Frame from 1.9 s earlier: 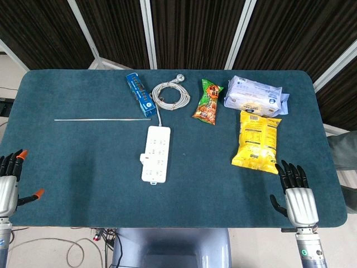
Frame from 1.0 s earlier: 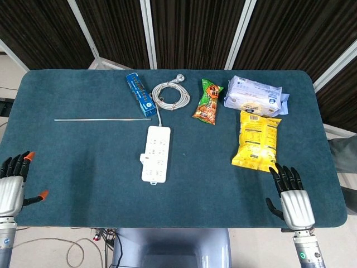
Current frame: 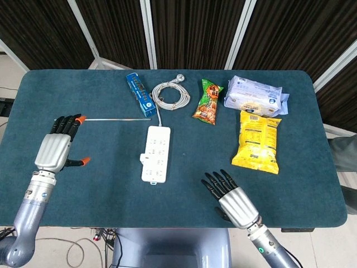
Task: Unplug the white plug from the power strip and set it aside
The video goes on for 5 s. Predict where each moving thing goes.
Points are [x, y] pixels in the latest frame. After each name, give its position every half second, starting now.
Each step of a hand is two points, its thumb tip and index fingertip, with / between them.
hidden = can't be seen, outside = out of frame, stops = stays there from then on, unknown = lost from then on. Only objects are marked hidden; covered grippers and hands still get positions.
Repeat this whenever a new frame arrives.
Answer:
left robot hand: [89, 159]/[85, 117] [111, 151]/[112, 111] [120, 150]/[124, 110] [129, 150]/[136, 114] [136, 155]/[144, 121] [140, 160]/[150, 127] [148, 164]/[158, 135] [147, 166]/[156, 143] [146, 166]/[154, 148] [147, 168]/[153, 152] [148, 166]/[152, 153]
right robot hand: [216, 208]/[202, 181] [181, 216]/[163, 192] [169, 213]/[151, 189] [157, 208]/[139, 186] [152, 204]/[134, 184] [152, 201]/[136, 179] [154, 203]/[137, 181] stops

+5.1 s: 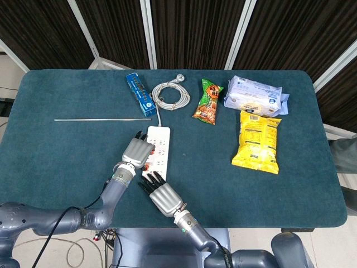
left robot hand: [148, 166]/[152, 153] [149, 165]/[153, 153] [149, 164]/[152, 152] [149, 164]/[153, 152] [151, 163]/[154, 151] [150, 163]/[153, 151] [151, 162]/[153, 150] stops

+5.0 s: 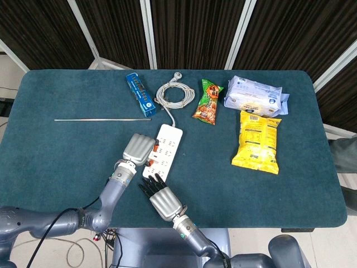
white plug: [153, 156] [152, 157] [153, 155] [156, 155] [155, 151] [150, 143] [139, 147] [132, 152] [122, 155] [131, 160] [131, 169]
left robot hand: [153, 161]/[155, 151] [152, 162]/[154, 152] [153, 160]/[154, 150] [155, 161]/[158, 150] [154, 157]/[155, 146] [147, 149]/[149, 138] [137, 152]/[139, 141] [129, 158]/[131, 147] [117, 159]/[119, 144] [111, 160]/[112, 129] [98, 166]/[95, 133]
right robot hand: [155, 205]/[139, 184] [155, 206]/[138, 185] [154, 207]/[137, 186] [153, 208]/[137, 187] [153, 209]/[136, 188] [152, 209]/[136, 189] [155, 195]/[140, 173] [171, 177]/[160, 155] [194, 166]/[184, 143] [221, 158]/[214, 133] [247, 157]/[244, 131]

